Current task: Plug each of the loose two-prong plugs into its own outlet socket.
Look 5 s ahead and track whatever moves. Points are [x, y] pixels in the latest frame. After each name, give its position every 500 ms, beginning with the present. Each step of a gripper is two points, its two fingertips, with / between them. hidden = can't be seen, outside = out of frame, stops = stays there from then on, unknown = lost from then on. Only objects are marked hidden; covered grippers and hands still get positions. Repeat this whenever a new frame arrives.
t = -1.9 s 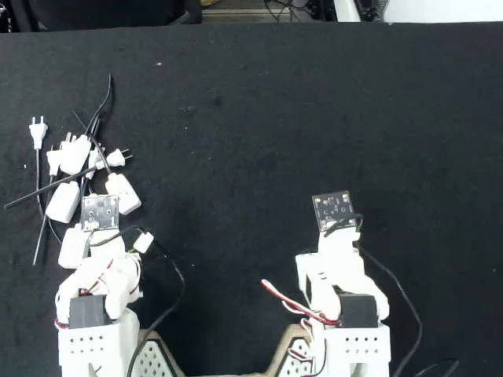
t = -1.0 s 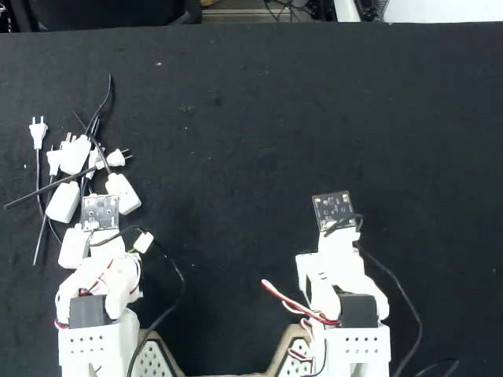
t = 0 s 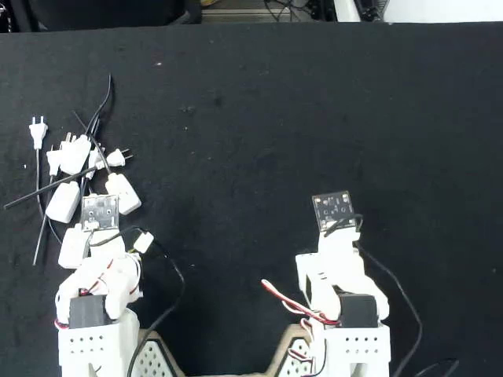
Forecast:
left gripper: [96, 228]/[101, 228] [96, 228]/[101, 228] [96, 228]/[101, 228] [86, 224]/[93, 223] [69, 218]/[79, 216] [30, 198]/[46, 185] [53, 168]/[75, 163] [62, 182]/[87, 176] [68, 194]/[105, 188] [82, 182]/[120, 174] [98, 172]/[131, 161]
right gripper: [325, 238]/[331, 237] [325, 238]/[331, 237] [325, 238]/[331, 237] [325, 233]/[331, 232] [325, 225]/[331, 224] [313, 197]/[319, 196] [320, 158]/[328, 156] [278, 161]/[285, 160] [240, 167]/[247, 164] [209, 191]/[215, 188] [209, 194]/[215, 191]

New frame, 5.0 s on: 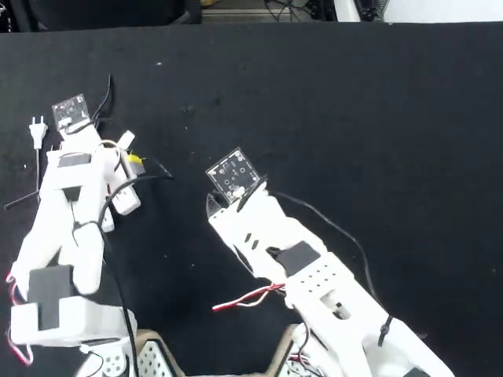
white outlet socket with black cord: [123, 193] [118, 197] [118, 204] [141, 195] [168, 195] [162, 200] [152, 200] [169, 201] [195, 198] [198, 197] [196, 202]
left gripper: [98, 172]/[131, 161] [90, 176]/[119, 165] [100, 178]/[118, 172] [133, 166]/[143, 163] [160, 169]/[174, 166] [140, 190]/[163, 171] [108, 199]/[130, 166] [119, 207]/[145, 177] [159, 211]/[188, 195] [146, 186]/[170, 172] [146, 182]/[166, 167]
right gripper: [209, 194]/[215, 191] [209, 195]/[215, 192] [209, 195]/[215, 192] [209, 195]/[215, 192] [215, 190]/[220, 188] [219, 186]/[224, 184] [219, 185]/[224, 183] [243, 173]/[249, 171] [264, 163]/[271, 161] [259, 166]/[265, 164] [226, 184]/[233, 180]

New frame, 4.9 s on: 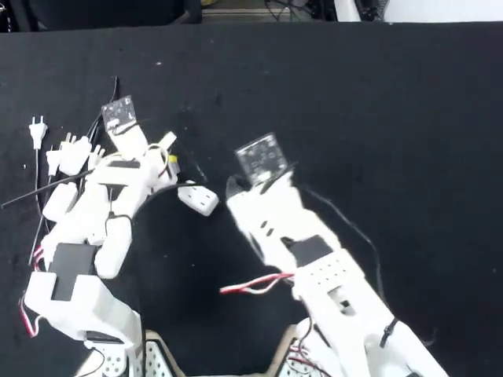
white outlet socket with black cord: [198, 197] [186, 222] hidden hidden hidden [245, 213] [245, 213] [245, 213] [245, 213] [246, 208] [248, 203]
left gripper: [151, 177]/[169, 165] [129, 204]/[152, 173] [92, 195]/[113, 169] [63, 187]/[81, 167] [63, 187]/[81, 167] [63, 187]/[81, 167] [63, 187]/[81, 167] [83, 188]/[106, 168] [117, 188]/[140, 171] [132, 194]/[156, 175] [116, 204]/[142, 178]
right gripper: [231, 177]/[237, 174] [207, 208]/[217, 203] [188, 223]/[204, 211] [180, 232]/[200, 215] [217, 224]/[229, 204] [240, 228]/[250, 201] [247, 219]/[263, 193] [258, 215]/[276, 197] [251, 222]/[270, 201] [248, 222]/[264, 199] [262, 211]/[272, 195]

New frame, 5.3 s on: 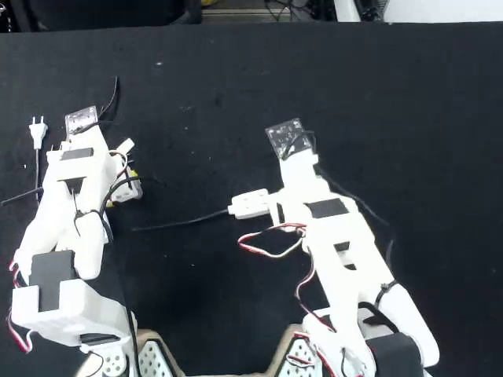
white outlet socket with black cord: [249, 204] [241, 206] [226, 209] stops
left gripper: [108, 205]/[132, 176] [105, 207]/[131, 177] [88, 203]/[111, 173] [69, 184]/[91, 158] [50, 164]/[72, 143] [33, 182]/[47, 152] [15, 201]/[23, 160] [2, 215]/[4, 170] [2, 216]/[6, 183] [3, 216]/[9, 198] [4, 208]/[11, 200]
right gripper: [272, 207]/[281, 198] [265, 209]/[273, 203] [259, 201]/[268, 196] [261, 205]/[269, 200] [262, 210]/[270, 204] stops

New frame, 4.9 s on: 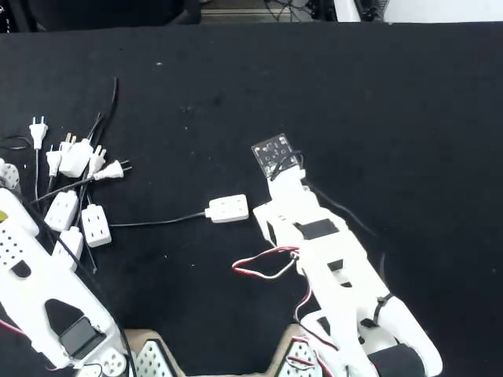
white two-prong plug with black cord: [111, 171] [117, 170] [137, 174] [145, 172] hidden [131, 185] [131, 185] [131, 185] [127, 178] [115, 170] [161, 171]
left gripper: [3, 215]/[9, 207] [9, 181]/[15, 176] [66, 143]/[73, 139] [132, 113]/[148, 108] [141, 107]/[176, 94] [97, 129]/[140, 113] [117, 187]/[147, 181] [116, 181]/[143, 203] [119, 174]/[140, 197] [118, 168]/[127, 184] [165, 166]/[176, 175]
right gripper: [262, 210]/[270, 204] [262, 210]/[270, 204] [262, 210]/[270, 204] [262, 210]/[270, 204] [262, 210]/[270, 204] [262, 210]/[270, 204] [262, 210]/[270, 204] [262, 210]/[270, 204] [262, 210]/[270, 204] [262, 210]/[270, 204] [282, 198]/[289, 194]

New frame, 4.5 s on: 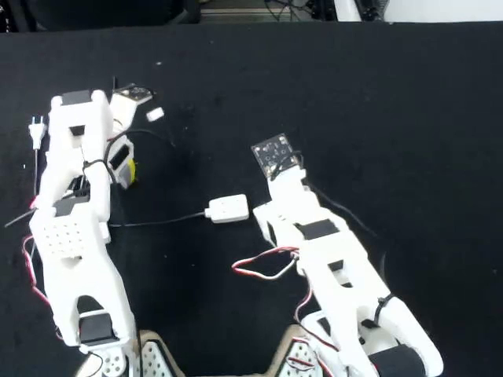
white two-prong plug with black cord: [115, 170] [161, 171] [207, 172] [243, 172] [238, 165] [237, 164] [237, 164] [237, 164] [241, 162] stops
left gripper: [118, 168]/[127, 184] [165, 166]/[176, 175] [212, 163]/[226, 165] [237, 164]/[255, 163] [172, 182]/[204, 190] [153, 199]/[186, 207] [165, 196]/[197, 201] [206, 173]/[227, 169] [216, 169]/[236, 169] [163, 163]/[191, 159] [142, 181]/[170, 176]
right gripper: [262, 210]/[270, 204] [282, 198]/[289, 194] [302, 187]/[309, 185] [317, 177]/[324, 177] [311, 177]/[318, 177] [310, 179]/[317, 178] [300, 182]/[307, 180] [301, 180]/[308, 179] [307, 174]/[314, 172] [307, 174]/[314, 172] [299, 175]/[307, 174]

